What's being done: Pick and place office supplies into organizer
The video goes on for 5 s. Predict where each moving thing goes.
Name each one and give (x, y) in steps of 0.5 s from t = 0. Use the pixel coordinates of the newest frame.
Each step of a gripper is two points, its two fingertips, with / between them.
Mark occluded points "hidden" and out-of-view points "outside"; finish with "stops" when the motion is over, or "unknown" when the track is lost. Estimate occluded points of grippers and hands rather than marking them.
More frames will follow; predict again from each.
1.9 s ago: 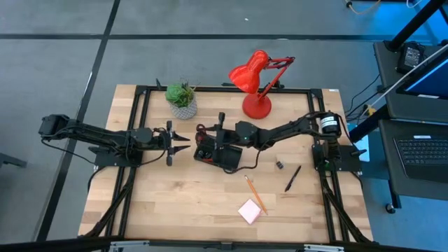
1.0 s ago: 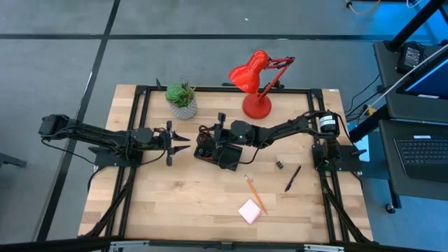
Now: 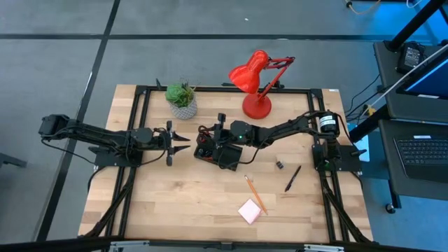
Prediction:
robot's right gripper: (200, 136)/(201, 130) (201, 138)/(202, 131) (201, 139)/(202, 130) (215, 156)/(215, 147) (233, 168)/(235, 160) (242, 176)/(245, 170) (243, 177)/(247, 170) (265, 172)/(269, 165) (278, 163)/(283, 156) (279, 167)/(285, 161) (280, 168)/(284, 163)

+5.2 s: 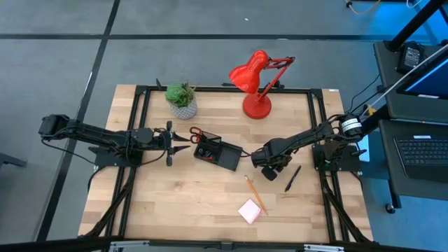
small dark pencil sharpener: (279, 165) hidden hidden hidden hidden hidden hidden (211, 155) stops
robot's right gripper: (281, 167)/(283, 164) (282, 166)/(283, 166) (279, 167)/(280, 166) (249, 174)/(249, 174) (226, 169)/(226, 169) (209, 160)/(209, 159) (209, 156)/(209, 156) (212, 156)/(212, 155) stops

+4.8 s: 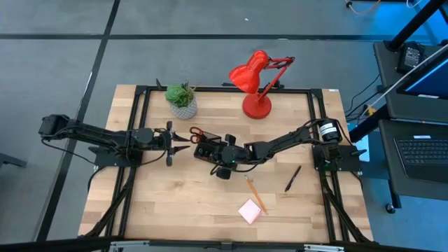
robot's right gripper: (212, 157)/(213, 154) (213, 157)/(214, 154) (226, 165)/(226, 161) (257, 175)/(257, 171) (285, 177)/(284, 173) (290, 185)/(288, 182) (287, 188)/(285, 185) (288, 189)/(286, 186) (289, 190)/(287, 186) (290, 191)/(285, 182) (290, 191)/(285, 182)

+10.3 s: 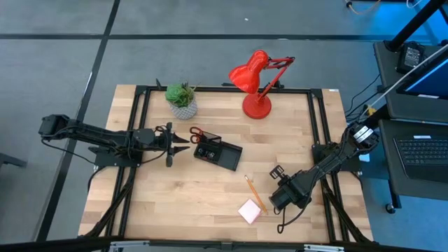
black pen: (292, 181) hidden hidden hidden (236, 168) (220, 149) (209, 141) stops
robot's right gripper: (285, 187)/(284, 186) (285, 187)/(284, 186) (280, 190)/(279, 189) (263, 184)/(262, 183) (235, 170)/(235, 167) (218, 151)/(218, 149) (208, 143)/(208, 140) (208, 139)/(208, 137) (208, 142)/(208, 140) stops

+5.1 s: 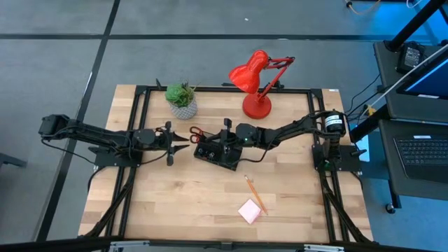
robot's right gripper: (208, 143)/(208, 138) (208, 146)/(208, 139) (222, 172)/(221, 165) (241, 177)/(242, 173) (242, 179)/(243, 175) (241, 180)/(244, 174) (234, 180)/(239, 173) (239, 174)/(247, 166) (242, 183)/(251, 175) (241, 182)/(250, 175) (239, 180)/(248, 173)

